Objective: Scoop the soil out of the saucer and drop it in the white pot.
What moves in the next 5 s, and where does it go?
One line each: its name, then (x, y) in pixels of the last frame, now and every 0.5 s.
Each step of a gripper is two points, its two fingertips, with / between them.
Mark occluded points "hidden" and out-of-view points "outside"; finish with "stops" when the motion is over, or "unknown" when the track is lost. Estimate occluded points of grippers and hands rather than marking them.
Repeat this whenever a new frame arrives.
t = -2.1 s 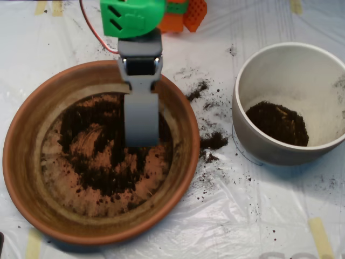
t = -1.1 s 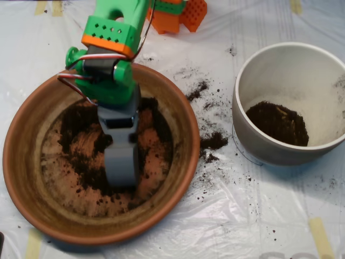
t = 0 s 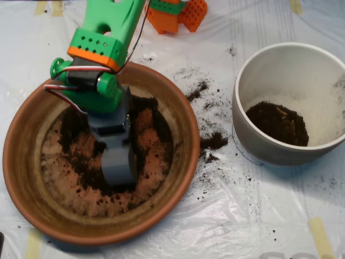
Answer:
gripper: (119, 139)/(115, 88) (118, 139)/(113, 101) (115, 141)/(113, 123) (118, 137)/(117, 127) (124, 131)/(124, 131) (133, 115)/(133, 115) (191, 78)/(191, 78) (294, 68)/(294, 68) (296, 73)/(245, 65) (224, 87)/(197, 66) (131, 110)/(135, 83)

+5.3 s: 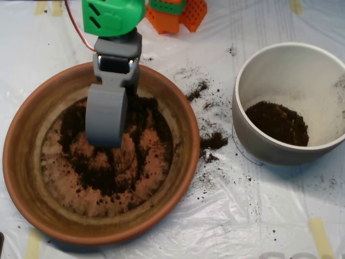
gripper: (115, 107)/(124, 72) (111, 127)/(121, 74) (109, 137)/(111, 81) (109, 138)/(117, 81) (107, 140)/(113, 89) (100, 147)/(104, 115) (101, 145)/(102, 124) (100, 136)/(99, 125) (114, 127)/(114, 127) (140, 108)/(140, 108) (217, 74)/(217, 74)

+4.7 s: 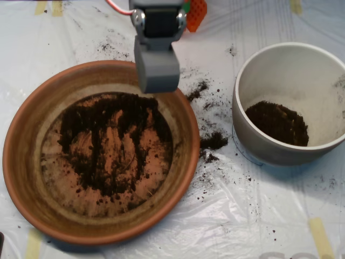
gripper: (159, 92)/(159, 92) (261, 69)/(261, 69) (281, 66)/(229, 56) (251, 80)/(212, 63) (135, 86)/(140, 56) (95, 110)/(118, 76) (64, 116)/(93, 93) (66, 130)/(86, 111) (58, 135)/(62, 132) (100, 129)/(100, 129) (147, 109)/(147, 108)

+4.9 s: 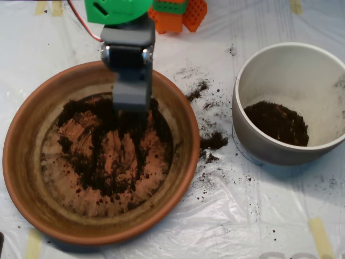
gripper: (132, 113)/(132, 112) (227, 71)/(226, 71) (302, 69)/(276, 65) (302, 66)/(255, 60) (211, 81)/(191, 64) (119, 108)/(128, 75) (106, 118)/(118, 66) (97, 132)/(108, 73) (93, 141)/(102, 90) (98, 134)/(104, 99) (90, 128)/(93, 113)

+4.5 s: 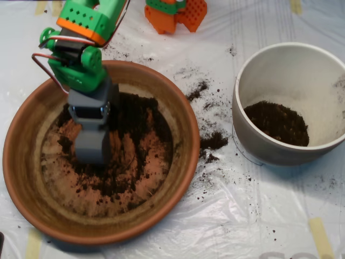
gripper: (98, 134)/(104, 99) (90, 128)/(93, 113) (107, 117)/(107, 116) (130, 106)/(130, 106) (201, 92)/(200, 91) (289, 78)/(288, 77) (291, 78)/(243, 66) (252, 77)/(214, 59) (170, 58)/(161, 42) (112, 87)/(125, 55) (119, 116)/(129, 67)

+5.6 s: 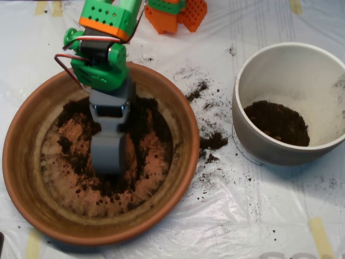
gripper: (115, 131)/(122, 84) (111, 137)/(117, 88) (110, 142)/(115, 86) (108, 145)/(112, 97) (110, 140)/(112, 112) (112, 135)/(112, 131) (126, 123)/(126, 122) (161, 107)/(161, 106) (253, 83)/(253, 83) (301, 84)/(268, 75) (273, 87)/(232, 67)

